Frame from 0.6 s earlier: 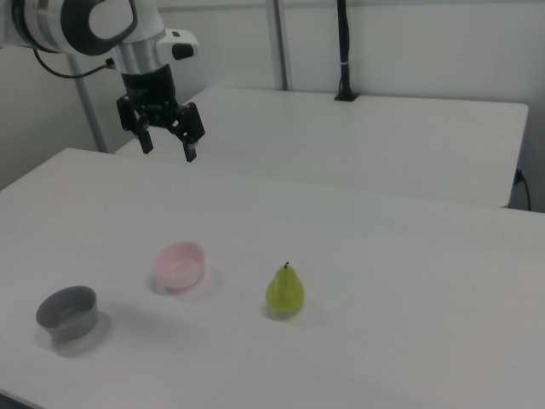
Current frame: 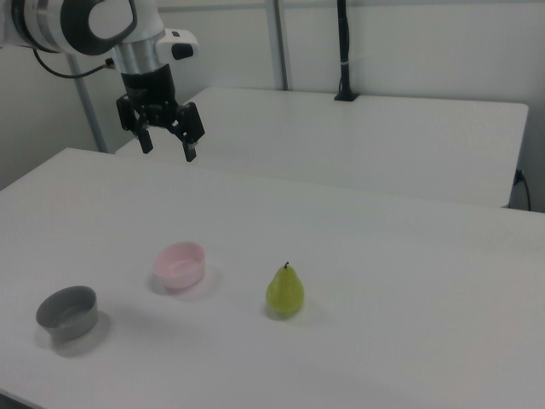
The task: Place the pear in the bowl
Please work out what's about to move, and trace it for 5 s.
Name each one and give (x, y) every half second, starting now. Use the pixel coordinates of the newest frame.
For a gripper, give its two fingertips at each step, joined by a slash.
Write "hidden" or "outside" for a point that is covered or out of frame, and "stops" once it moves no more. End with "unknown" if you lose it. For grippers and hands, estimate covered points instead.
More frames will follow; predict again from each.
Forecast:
green pear: (285, 291) (285, 291) (285, 291) (285, 291) (285, 291) (285, 291) (285, 291) (282, 285) (273, 267) (264, 249) (241, 219)
gripper: (191, 160)/(151, 152) (191, 162)/(152, 154) (204, 162)/(161, 156) (244, 166)/(196, 166) (283, 208)/(238, 205) (296, 255)/(253, 249) (307, 283)/(267, 274) (309, 295)/(271, 285) (303, 296)/(275, 288) (293, 276)/(264, 268) (258, 218)/(227, 213)

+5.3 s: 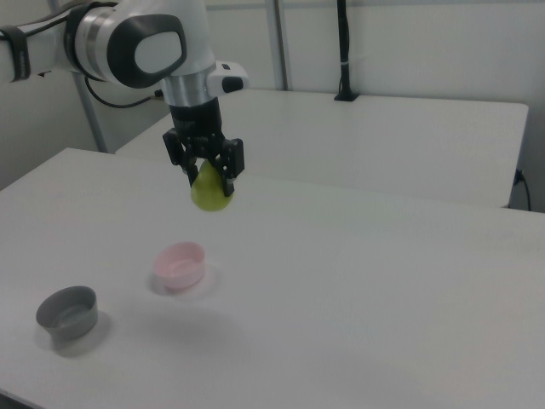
green pear: (211, 187) (170, 185) (168, 208) (174, 237) (176, 253) (174, 257) stops
gripper: (230, 194)/(199, 188) (186, 187)/(158, 180) (176, 229)/(150, 222) (190, 249)/(165, 243) (190, 258)/(167, 252) (195, 253)/(163, 246) (195, 225)/(164, 217) (197, 184)/(166, 174) (202, 166)/(166, 156) (202, 167)/(164, 156) (198, 166)/(160, 156)

